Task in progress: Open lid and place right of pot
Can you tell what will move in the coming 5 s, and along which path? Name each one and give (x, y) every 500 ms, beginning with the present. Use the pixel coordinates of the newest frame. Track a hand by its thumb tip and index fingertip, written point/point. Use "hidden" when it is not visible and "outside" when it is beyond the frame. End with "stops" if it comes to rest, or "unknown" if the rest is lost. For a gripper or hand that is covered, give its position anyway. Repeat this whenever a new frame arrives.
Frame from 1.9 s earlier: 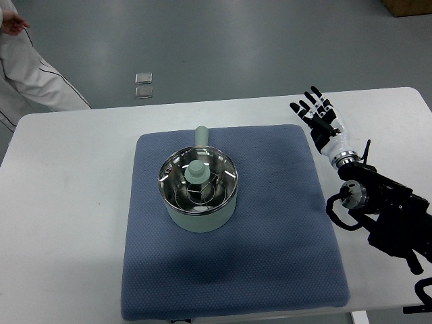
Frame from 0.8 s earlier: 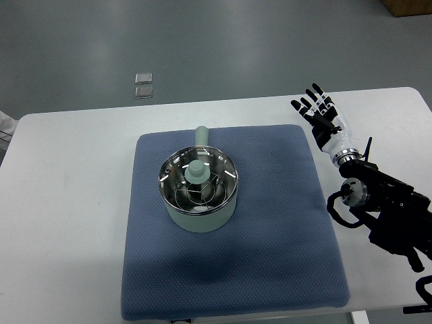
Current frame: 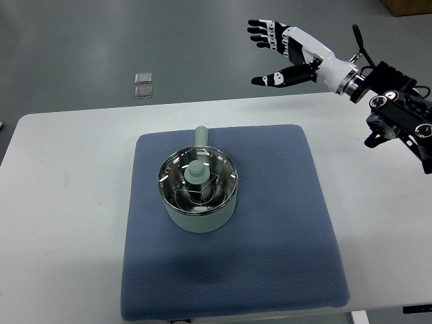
right white and black robot hand: (252, 81)/(257, 45) (227, 149)/(169, 117) (227, 171)/(167, 171) (234, 169)/(178, 171) (238, 167)/(182, 168) (220, 171)/(161, 165) (223, 175)/(165, 171) (233, 171)/(178, 167) (236, 170)/(184, 168) (234, 172)/(184, 170) (231, 173)/(184, 172)

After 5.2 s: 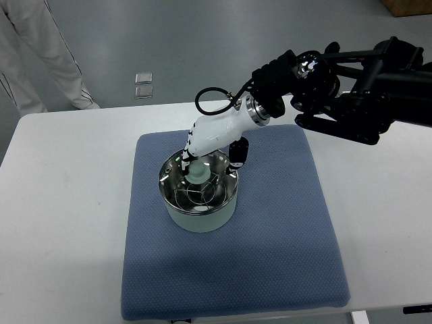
glass lid with green knob: (198, 180) (200, 181) (201, 183) (204, 183) (205, 182) (206, 180) (205, 177) (216, 153) (253, 142) (278, 158) (280, 166)
right white and black robot hand: (228, 173)/(184, 172) (222, 171)/(189, 174) (217, 170)/(190, 176) (215, 170)/(194, 176) (215, 168)/(195, 174) (215, 165)/(195, 171) (215, 162)/(194, 169) (226, 138)/(205, 143) (264, 130)/(244, 132) (289, 149)/(271, 147) (289, 155)/(267, 147)

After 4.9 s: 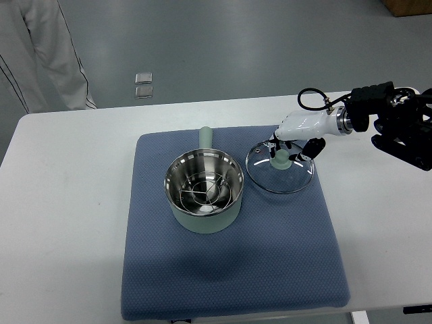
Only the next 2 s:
right white and black robot hand: (291, 158)/(273, 156) (285, 148)/(253, 124) (284, 130)/(258, 103) (287, 104)/(282, 93) (288, 87)/(298, 86)

